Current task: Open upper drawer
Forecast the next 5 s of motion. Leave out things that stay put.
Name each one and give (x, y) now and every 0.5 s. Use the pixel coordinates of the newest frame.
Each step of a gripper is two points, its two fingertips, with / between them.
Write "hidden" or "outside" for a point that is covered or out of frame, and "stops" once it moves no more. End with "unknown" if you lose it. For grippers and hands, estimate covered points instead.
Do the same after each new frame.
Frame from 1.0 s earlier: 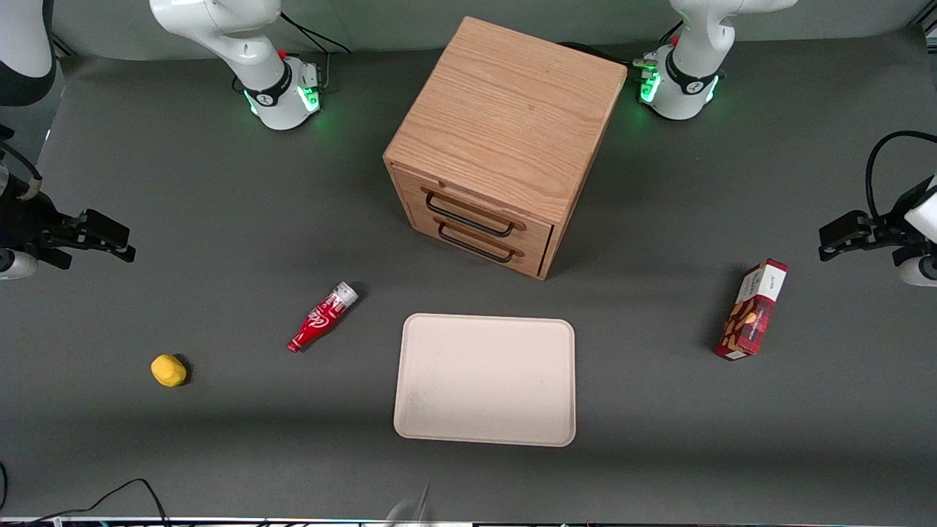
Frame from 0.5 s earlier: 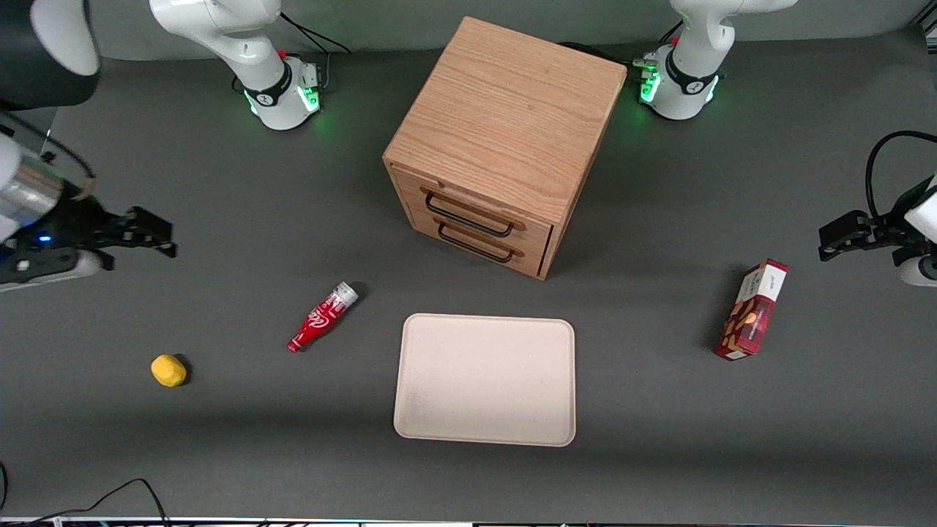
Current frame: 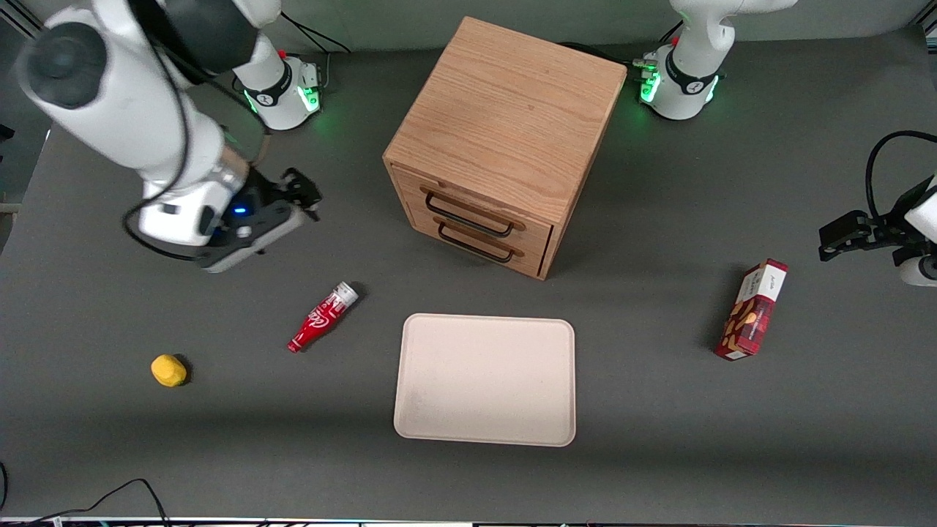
wooden upper drawer with black handle: (496, 164) (496, 164) (496, 164) (493, 171) (490, 177) (479, 199) (466, 224) (453, 248) (448, 257) (447, 260) (444, 264)
left gripper: (312, 184)/(319, 212) (403, 183)/(417, 202) (460, 194)/(482, 205) (460, 206)/(480, 216) (460, 217)/(478, 226) (446, 243)/(462, 254) (429, 272)/(444, 285) (413, 301)/(425, 316) (407, 308)/(420, 325) (406, 306)/(419, 328) (345, 283)/(349, 306)

